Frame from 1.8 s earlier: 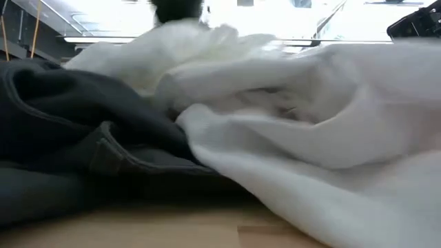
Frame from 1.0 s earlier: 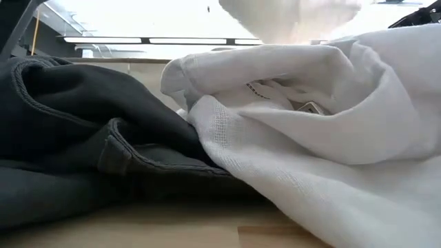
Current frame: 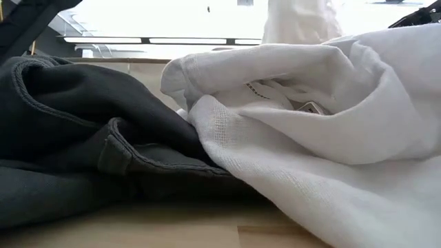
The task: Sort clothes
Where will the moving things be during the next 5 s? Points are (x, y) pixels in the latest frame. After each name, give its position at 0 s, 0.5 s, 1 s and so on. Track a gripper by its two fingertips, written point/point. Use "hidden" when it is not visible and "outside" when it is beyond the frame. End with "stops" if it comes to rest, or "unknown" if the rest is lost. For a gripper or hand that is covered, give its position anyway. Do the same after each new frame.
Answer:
cream cloth: (302, 40) (290, 67) hidden hidden hidden hidden hidden hidden hidden hidden hidden
white linen shirt: (328, 131) (328, 131) (328, 131) (330, 141) (318, 90) (301, 24) (268, 58) hidden hidden hidden hidden
left gripper: outside (276, 47)/(284, 39) outside (265, 103)/(303, 96) outside outside (252, 44)/(256, 10) (259, 56)/(280, 42) (285, 40)/(305, 25) (315, 85)/(336, 76) (331, 159)/(341, 157)

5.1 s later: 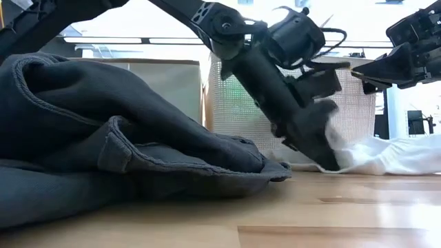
white garment with label: (369, 155) hidden (260, 74) hidden hidden hidden hidden hidden hidden hidden hidden
dark grey trousers: (107, 141) (107, 141) (107, 141) (107, 141) (107, 141) (108, 139) (154, 86) (207, 23) (172, 55) (155, 81) (162, 75)
left gripper: (333, 170)/(340, 168) outside (252, 56)/(263, 50) outside outside (71, 110)/(91, 107) (79, 121)/(93, 117) outside (141, 68)/(147, 61) (131, 71)/(148, 60) (127, 63)/(150, 48)

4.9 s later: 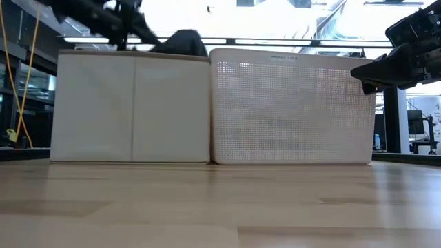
dark grey trousers: (164, 74) (156, 76) stops
left gripper: (138, 63)/(163, 46) (86, 63)/(101, 53) outside outside outside outside (104, 32)/(107, 28) (103, 19)/(106, 14) stops

